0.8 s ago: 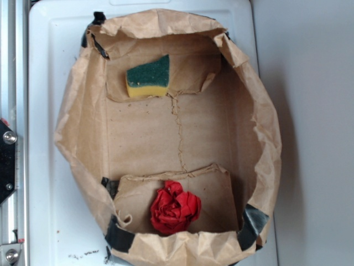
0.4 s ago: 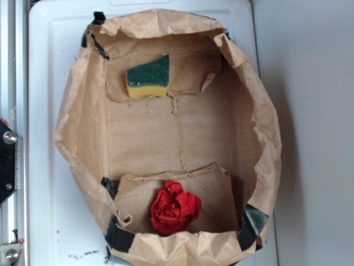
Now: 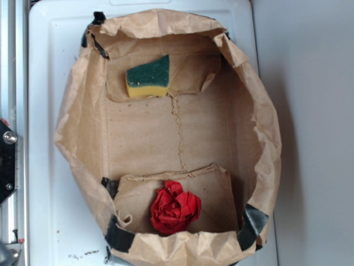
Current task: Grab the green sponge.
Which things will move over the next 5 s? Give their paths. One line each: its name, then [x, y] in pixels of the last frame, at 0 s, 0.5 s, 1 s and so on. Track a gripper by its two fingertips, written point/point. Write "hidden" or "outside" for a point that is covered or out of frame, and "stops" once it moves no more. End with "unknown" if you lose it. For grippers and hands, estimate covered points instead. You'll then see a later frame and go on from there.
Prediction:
black robot gripper: outside [64, 205]/[66, 144] [112, 188]/[116, 127] [149, 175]/[153, 115] [159, 167]/[162, 108] [161, 163]/[165, 105] [159, 149]/[163, 92] [155, 132]/[160, 78] [145, 127]/[151, 73] [142, 129]/[146, 76] [151, 127]/[154, 76]

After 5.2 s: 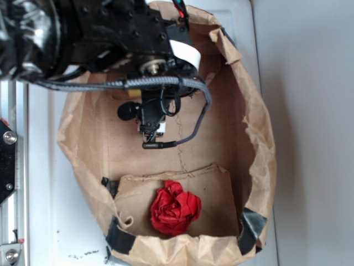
green and yellow sponge: [148, 76] [148, 76] [148, 76] [148, 76] [148, 76] [148, 76] [148, 76] [146, 76] [136, 72] [114, 81] [103, 88]
black robot gripper: [155, 126]/[158, 76] [157, 116]/[161, 67] [153, 110]/[157, 61] [149, 103]/[154, 55] [149, 102]/[153, 55] [150, 101]/[153, 58] [150, 98]/[151, 63] [149, 97]/[150, 65] [141, 94]/[141, 60] [120, 106]/[119, 65] [112, 115]/[110, 72]

